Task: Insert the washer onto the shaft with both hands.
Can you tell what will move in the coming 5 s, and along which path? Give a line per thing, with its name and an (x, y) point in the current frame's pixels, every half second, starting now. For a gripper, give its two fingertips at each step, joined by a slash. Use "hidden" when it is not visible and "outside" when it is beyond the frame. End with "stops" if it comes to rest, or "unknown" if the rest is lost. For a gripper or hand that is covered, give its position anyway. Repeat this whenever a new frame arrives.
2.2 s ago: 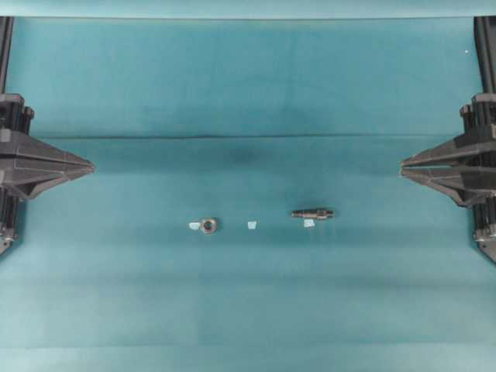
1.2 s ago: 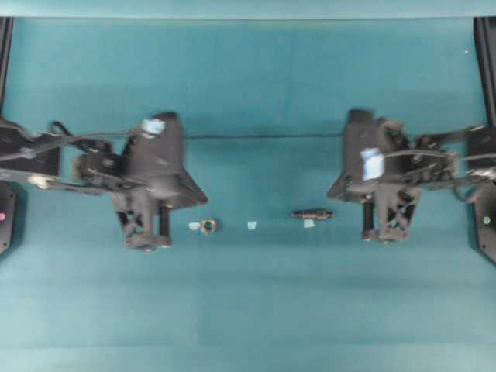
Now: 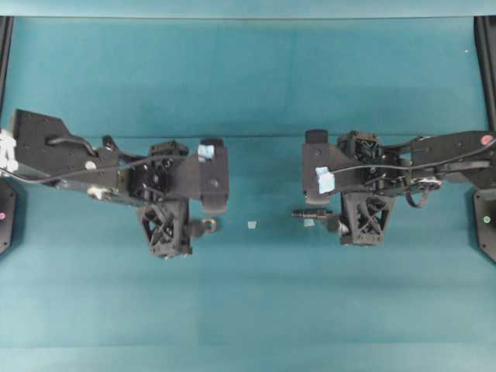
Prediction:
robot's left gripper: (213, 197)/(214, 228) (211, 203)/(211, 252) (215, 206)/(215, 252) (216, 200)/(217, 245) (216, 201)/(217, 247) (217, 203)/(218, 248) (217, 211)/(217, 250) (217, 222)/(217, 240) stops
robot's right gripper: (324, 217)/(323, 190) (329, 234)/(327, 182) (323, 236)/(321, 186) (322, 239)/(321, 190) (321, 241)/(319, 193) (321, 241)/(319, 193) (322, 236)/(321, 199) (324, 223)/(323, 212) (324, 220)/(324, 211) (323, 215)/(323, 209) (323, 214)/(323, 209)

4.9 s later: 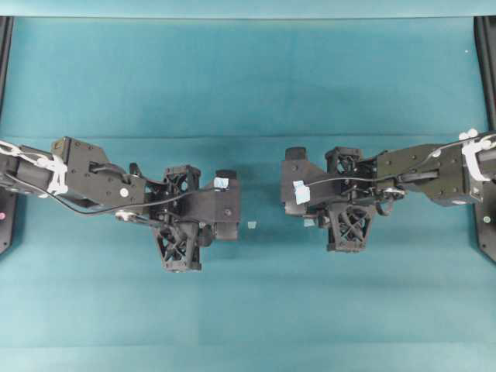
metal washer: (208, 226) (208, 226) (208, 226) (207, 225) (207, 224) (210, 222) (218, 220) (228, 219) (238, 223) (247, 229) (256, 235)
dark metal shaft: (312, 213) (311, 212) (311, 212) (311, 211) (311, 210) (311, 209) (310, 208) (311, 223) (303, 232) (293, 237) (283, 243)
robot's left gripper: (215, 222)/(215, 240) (215, 222)/(215, 240) (215, 222)/(215, 240) (215, 222)/(215, 240) (216, 222)/(216, 240) (219, 214)/(219, 232) (225, 209)/(225, 228) (233, 204)/(234, 224) (244, 225)/(244, 244) (249, 225)/(249, 244) (262, 226)/(262, 245)
robot's right gripper: (323, 214)/(323, 209) (322, 214)/(322, 209) (322, 214)/(322, 210) (321, 215)/(321, 210) (321, 215)/(321, 210) (319, 212)/(319, 207) (317, 211)/(317, 206) (321, 226)/(321, 222) (313, 247)/(313, 242) (302, 251)/(302, 246) (297, 250)/(297, 245)

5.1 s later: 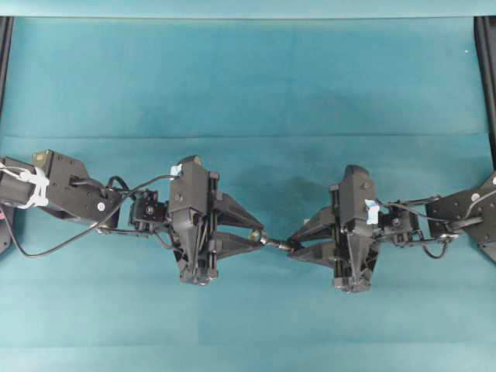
metal washer: (258, 236) (259, 237) (261, 238) (264, 238) (271, 240) (273, 241) stops
robot's left gripper: (263, 226)/(263, 245) (265, 226)/(265, 245) (265, 226)/(265, 246) (266, 228)/(267, 247) (274, 229)/(274, 248) (281, 231)/(281, 250) (281, 232)/(282, 251) (281, 222)/(283, 260) (273, 215)/(276, 259) (221, 209)/(222, 254) (204, 209)/(204, 253)
robot's right gripper: (295, 251)/(295, 246) (291, 251)/(291, 246) (288, 250)/(288, 244) (285, 246)/(285, 241) stops

